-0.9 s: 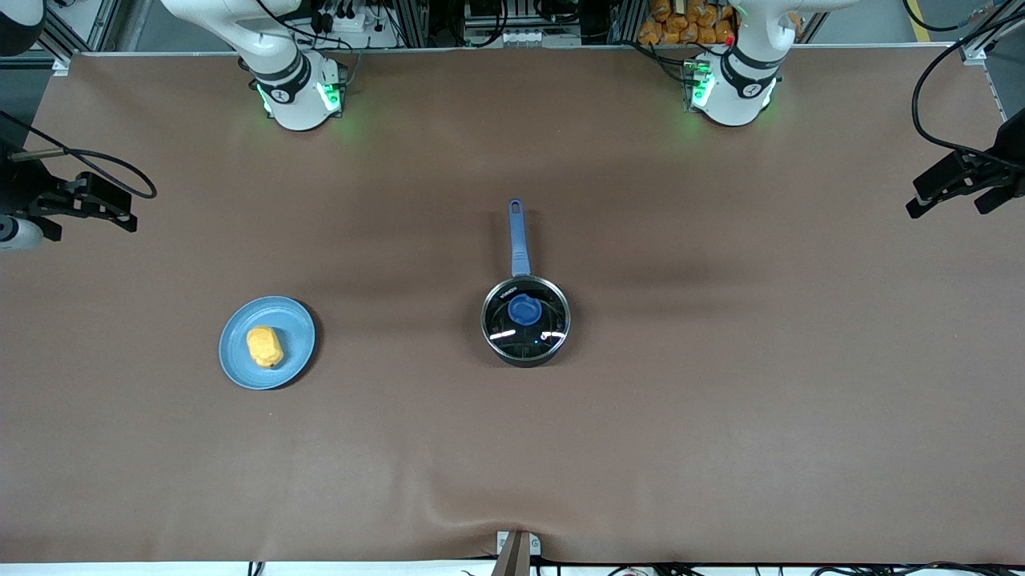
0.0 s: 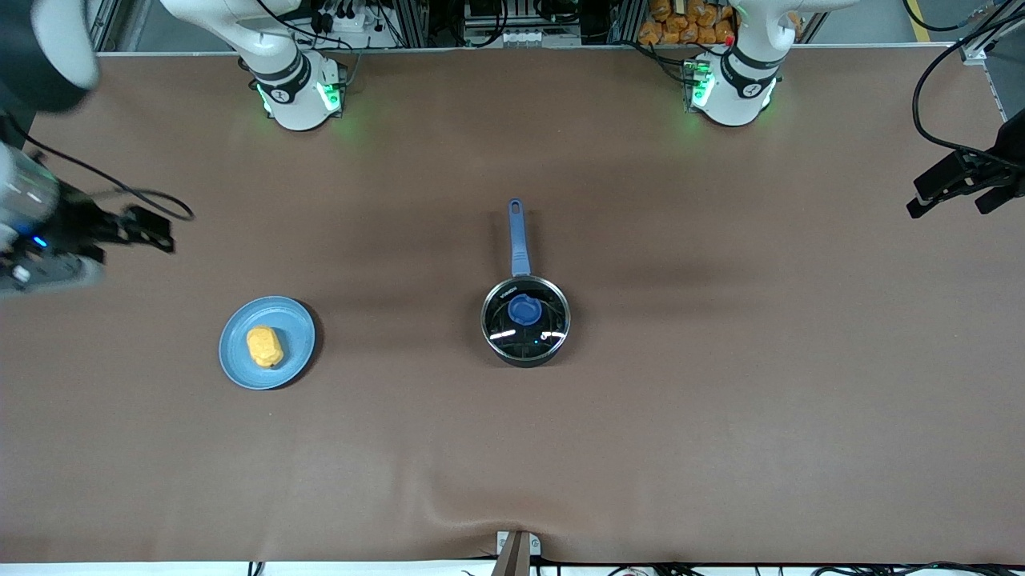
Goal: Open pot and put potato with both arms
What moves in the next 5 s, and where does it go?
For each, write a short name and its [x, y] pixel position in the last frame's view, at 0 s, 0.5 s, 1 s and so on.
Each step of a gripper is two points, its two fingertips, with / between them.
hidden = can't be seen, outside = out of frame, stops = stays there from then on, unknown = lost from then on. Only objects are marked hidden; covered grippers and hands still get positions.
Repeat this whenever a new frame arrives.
yellow potato: [264, 346] [264, 346] [264, 346] [265, 346] [266, 347] [266, 349] [273, 351] [291, 348] [335, 341] [381, 331] [422, 326]
glass lid with blue knob: [525, 318] [525, 318] [525, 318] [525, 318] [525, 318] [525, 318] [525, 318] [525, 318] [528, 320] [530, 321] [547, 327]
robot's left gripper: [912, 214]/[976, 209] [908, 215]/[972, 210] [828, 226]/[888, 217] [673, 253]/[728, 240] [558, 283]/[607, 267] [516, 296]/[563, 284] [506, 302]/[552, 295] [500, 304]/[545, 298] [506, 313]/[550, 307] [510, 316]/[541, 311] [508, 322]/[541, 317]
robot's right gripper: [109, 258]/[172, 248] [197, 322]/[250, 308] [225, 345]/[270, 331] [239, 351]/[280, 338] [244, 354]/[284, 340] [253, 353]/[279, 344] [262, 357]/[287, 349] [276, 353]/[303, 346] [324, 341]/[351, 337] [370, 329]/[398, 328] [406, 324]/[433, 324]

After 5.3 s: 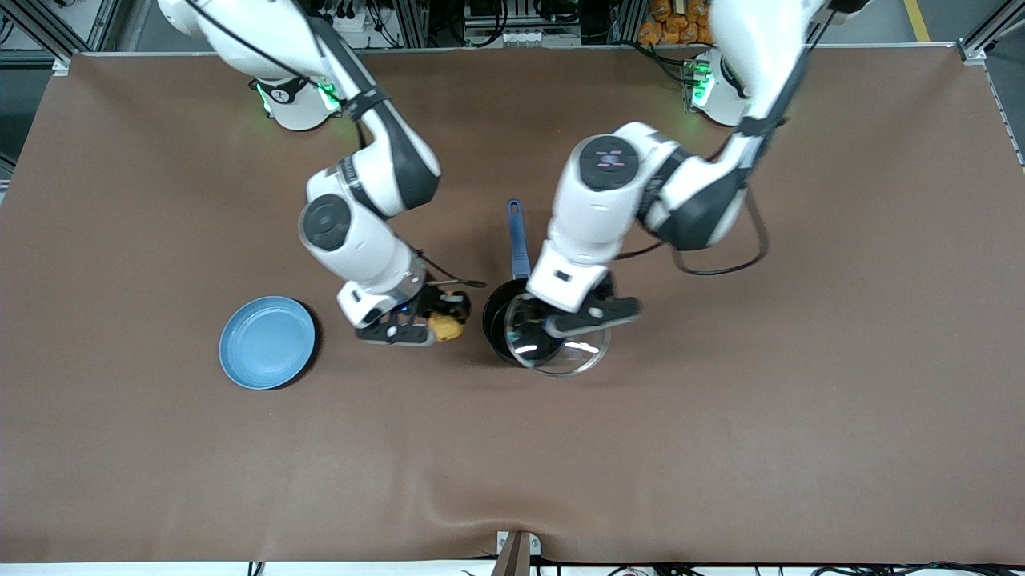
yellow potato: [444, 323] hidden hidden [525, 327] stops
glass lid with blue knob: [557, 330] [682, 323] [731, 325] [751, 332] [746, 345] stops
robot's left gripper: [537, 325]/[571, 317] [674, 324]/[708, 316] [752, 308]/[783, 302] [743, 332]/[772, 327] [743, 343]/[780, 338] [758, 342]/[802, 336] [822, 279]/[881, 268] [872, 222]/[941, 211] [869, 228]/[936, 217] stops
robot's right gripper: [434, 319]/[462, 320] [501, 304]/[528, 301] [509, 317]/[536, 313] [515, 326]/[541, 321] [517, 329]/[543, 325] [509, 326]/[553, 318] [464, 314]/[515, 308] [315, 311]/[375, 312] [195, 303]/[255, 300] [120, 295]/[176, 294] [99, 282]/[157, 278]

